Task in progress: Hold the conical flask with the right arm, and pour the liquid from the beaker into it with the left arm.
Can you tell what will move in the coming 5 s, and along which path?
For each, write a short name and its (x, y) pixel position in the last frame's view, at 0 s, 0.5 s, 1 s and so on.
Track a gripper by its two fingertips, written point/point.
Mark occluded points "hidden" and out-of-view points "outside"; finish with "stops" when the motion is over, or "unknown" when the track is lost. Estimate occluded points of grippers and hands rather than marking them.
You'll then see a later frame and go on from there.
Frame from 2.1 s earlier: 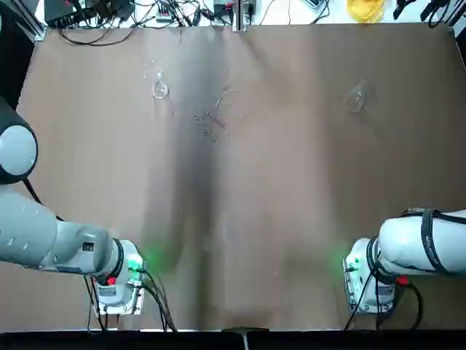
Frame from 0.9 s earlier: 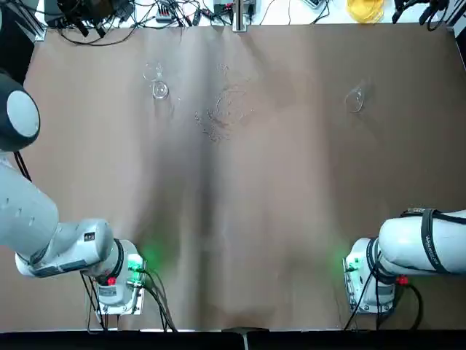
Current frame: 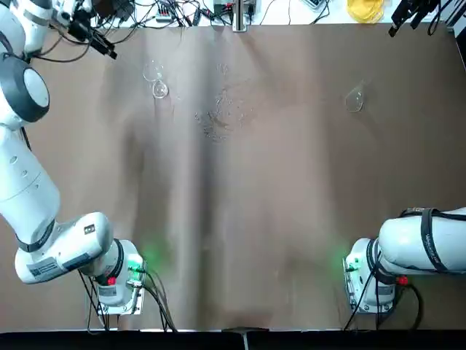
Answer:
clear glass beaker: (157, 80) (157, 80) (157, 80) (157, 80) (158, 79) (159, 79) (160, 79) (163, 78) (166, 76) (167, 74) (169, 73)
left gripper: (113, 47)/(115, 58) (131, 56)/(131, 73) (139, 70)/(140, 88) (144, 72)/(146, 90) (152, 72)/(153, 91) (154, 74)/(155, 92) (158, 73)/(159, 91) (162, 73)/(163, 91) (165, 71)/(167, 89) (166, 69)/(168, 87) (167, 68)/(170, 85)
right gripper: (391, 36)/(413, 28) (390, 40)/(400, 33) (396, 43)/(398, 46) (399, 44)/(399, 57) (390, 57)/(394, 72) (379, 65)/(383, 84) (373, 70)/(376, 90) (368, 74)/(370, 94) (363, 78)/(365, 97) (359, 79)/(361, 95) (360, 78)/(361, 90)

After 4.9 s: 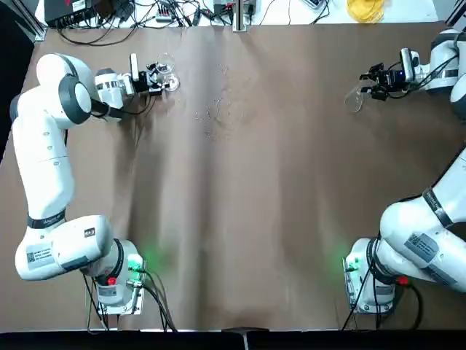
clear glass beaker: (168, 73) (172, 72) (173, 71) (175, 70) (174, 56) (180, 39) (195, 34) (210, 39) (219, 43) (228, 51) (228, 58)
clear conical flask: (356, 98) (355, 98) (353, 97) (338, 88) (313, 84) (289, 82) (265, 81) (254, 82) (250, 84) (245, 89) (242, 94)
left gripper: (166, 68)/(169, 85) (171, 67)/(174, 85) (173, 67)/(177, 84) (175, 65)/(179, 82) (175, 47)/(179, 67) (179, 33)/(182, 55) (191, 28)/(193, 49) (203, 33)/(206, 55) (212, 36)/(214, 59) (222, 42)/(221, 65) (222, 49)/(220, 72)
right gripper: (360, 77)/(361, 90) (358, 80)/(359, 90) (356, 78)/(356, 87) (341, 68)/(342, 76) (314, 63)/(315, 71) (288, 60)/(289, 68) (266, 59)/(263, 67) (253, 59)/(250, 66) (250, 61)/(246, 68) (243, 66)/(240, 73) (240, 70)/(236, 77)

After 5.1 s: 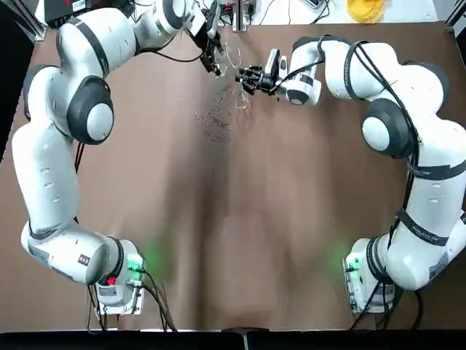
clear glass beaker: (228, 60) (226, 65) (225, 70) (225, 73) (225, 73) (224, 74) (223, 74) stops
left gripper: (222, 51)/(219, 74) (220, 57)/(216, 78) (220, 61)/(215, 82) (220, 65)/(216, 85) (219, 66)/(216, 85) (218, 67)/(215, 86) stops

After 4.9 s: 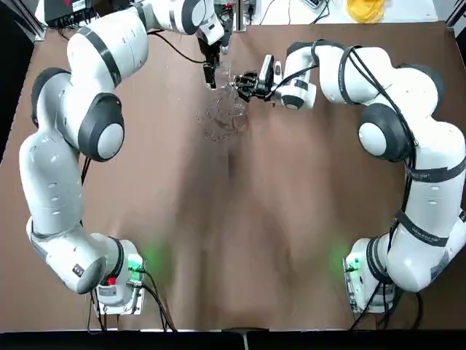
clear glass beaker: (220, 76) (220, 75) (218, 73) (219, 74) (218, 75) (217, 75) (217, 76) (217, 77) (217, 78) (221, 74) (218, 55)
left gripper: (216, 69)/(213, 88) (215, 68)/(212, 87) (213, 66)/(210, 85) (214, 68)/(210, 87) (214, 68)/(210, 87) (213, 69)/(209, 87) (213, 69)/(209, 88) (213, 70)/(209, 88) (213, 71)/(209, 89) (216, 66)/(213, 86) (212, 46)/(210, 68)
right gripper: (234, 79)/(231, 87) (234, 80)/(231, 88) (233, 82)/(230, 90) (232, 83)/(228, 92) (231, 84)/(228, 92) (231, 85)/(227, 93) (230, 86)/(226, 94) (229, 87)/(226, 95) (229, 87)/(226, 95) (229, 87)/(226, 95) (234, 83)/(230, 90)

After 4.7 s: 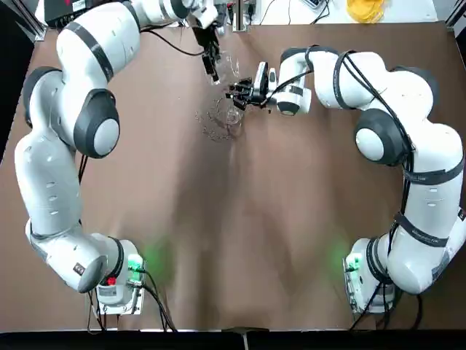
clear glass beaker: (226, 69) (211, 43) (193, 29) (173, 46) (164, 68) (166, 86) (166, 95) stops
clear conical flask: (232, 109) (240, 100) (256, 90) (284, 85) (311, 87) (338, 92) (352, 96) stops
left gripper: (219, 60)/(216, 80) (206, 34)/(204, 57) (188, 22)/(187, 46) (172, 40)/(170, 63) (167, 60)/(163, 83) (168, 77)/(165, 99) (170, 88)/(166, 109) (170, 93)/(167, 112) (169, 90)/(166, 112) (164, 85)/(162, 111) (147, 70)/(144, 91)
right gripper: (229, 87)/(226, 96) (238, 78)/(234, 85) (254, 68)/(250, 75) (284, 64)/(280, 72) (313, 67)/(310, 75) (340, 73)/(339, 81) (354, 76)/(353, 85) (355, 77)/(354, 87) (365, 70)/(364, 90) (375, 64)/(376, 82) (383, 49)/(384, 61)

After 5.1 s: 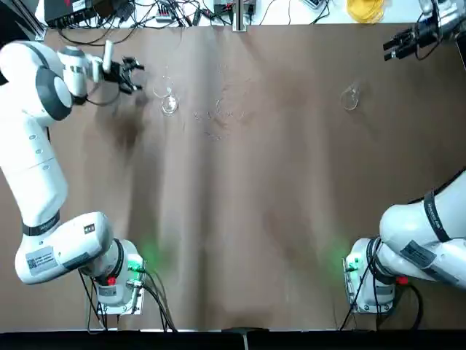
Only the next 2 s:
left gripper: (144, 68)/(141, 88) (134, 34)/(133, 49) (130, 17)/(139, 29) (118, 22)/(136, 26) (109, 26)/(135, 24)
right gripper: (384, 47)/(385, 58) (388, 34)/(389, 41) (393, 30)/(406, 29) (392, 22)/(412, 21) (391, 15)/(417, 15)

